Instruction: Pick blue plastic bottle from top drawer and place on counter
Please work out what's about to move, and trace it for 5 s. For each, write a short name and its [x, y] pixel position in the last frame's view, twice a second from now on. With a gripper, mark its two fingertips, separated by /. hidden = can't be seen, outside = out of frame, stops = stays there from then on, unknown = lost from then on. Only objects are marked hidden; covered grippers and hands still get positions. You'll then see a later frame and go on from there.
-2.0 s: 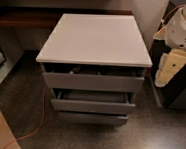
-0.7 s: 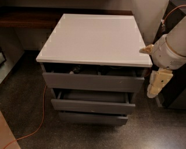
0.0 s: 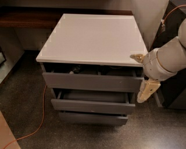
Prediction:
gray drawer: [93, 77] [93, 77] [93, 77] [93, 77] [93, 77] [93, 77] [93, 77] [93, 77] [93, 77] [93, 78] [93, 81]
clear plastic bottle with blue label: [79, 64] [79, 64] [79, 64] [79, 64] [79, 64] [79, 64] [79, 64] [79, 64] [79, 64] [79, 66] [78, 69]
green soda can: [101, 67] [101, 67] [101, 67] [101, 67] [101, 67] [101, 67] [101, 67] [101, 67] [101, 67] [101, 69] [101, 73]
robot gripper: [130, 56]/[139, 102] [128, 58]/[137, 102] [123, 63]/[131, 105] [117, 67]/[125, 106] [112, 70]/[121, 105] [109, 71]/[118, 104] [108, 70]/[115, 102] [106, 71]/[113, 98] [105, 74]/[109, 92] [105, 77]/[107, 89] [106, 81]/[108, 92]

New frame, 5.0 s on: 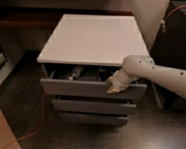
gray drawer: [93, 81] [93, 83] [93, 85] [93, 85] [93, 85] [92, 86] [92, 88] [92, 90] stops
clear plastic bottle with blue label: [78, 69] [78, 71] [78, 73] [78, 73] [77, 74] [77, 75] [77, 78] [77, 79] stops
green soda can: [101, 73] [101, 75] [101, 77] [101, 77] [101, 78] [101, 79] [101, 82] [101, 83] stops
beige paper bowl: hidden [115, 68] [116, 70] [116, 70] [116, 71] [116, 72] [116, 75] [116, 76] stops
robot gripper: [106, 81]/[108, 92] [105, 84]/[107, 94] [105, 86]/[105, 96] [104, 86]/[105, 97] [104, 87]/[105, 97] [103, 88]/[104, 98] [105, 92]/[106, 101] [106, 94]/[107, 103] [108, 96]/[108, 104] stops

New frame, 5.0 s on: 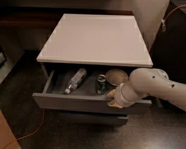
robot gripper: [107, 96]/[108, 104] [107, 96]/[108, 106] [107, 95]/[109, 113] [109, 81]/[116, 118] [106, 67]/[121, 105] [101, 64]/[119, 101] [96, 62]/[117, 97] [88, 65]/[109, 94] [82, 73]/[95, 89] [79, 79]/[84, 85] [76, 84]/[79, 87]

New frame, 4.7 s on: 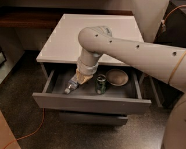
gray drawer: [92, 91] [92, 91] [92, 91] [92, 93] [92, 95] [91, 96] [91, 99] [91, 100] stops
clear plastic bottle with blue label: [76, 80] [76, 80] [76, 80] [76, 83] [75, 86] [75, 88] [74, 91] [74, 92] stops
green soda can: [101, 84] [101, 84] [101, 84] [101, 87] [101, 91] [100, 92] [100, 96] [100, 97] stops
beige paper bowl: [117, 77] [117, 77] [117, 77] [117, 80] [117, 83] [117, 84] [118, 87] [117, 88] stops
robot gripper: [78, 81]/[80, 84] [75, 86]/[78, 88] [73, 90]/[76, 93] [71, 95]/[73, 97] [69, 99]/[71, 101] [69, 101]/[70, 103] [68, 106]/[70, 108] [67, 109]/[69, 111] [67, 109]/[68, 111] [68, 99]/[70, 101] [70, 94]/[73, 96]

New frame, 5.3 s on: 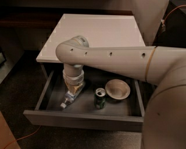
clear plastic bottle with blue label: [74, 93] [74, 93] [74, 93] [74, 93] [74, 94] [73, 89] [72, 84] [69, 79] [65, 74] [67, 65] [71, 55]
robot gripper: [70, 92]/[74, 94] [60, 85]/[85, 100] [58, 86]/[86, 101] [61, 89]/[84, 102] [66, 94]/[78, 101] [65, 89]/[76, 97] [64, 84]/[74, 93] [60, 78]/[69, 88] [56, 73]/[65, 84] [58, 64]/[66, 75] [63, 54]/[71, 64]

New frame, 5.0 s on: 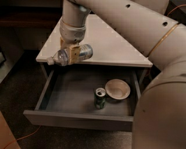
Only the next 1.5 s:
clear plastic bottle with blue label: [71, 55] [74, 52] [75, 52] [76, 52]
robot gripper: [63, 54]/[71, 64] [66, 50]/[74, 60] [68, 51]/[75, 60] [69, 51]/[75, 60]

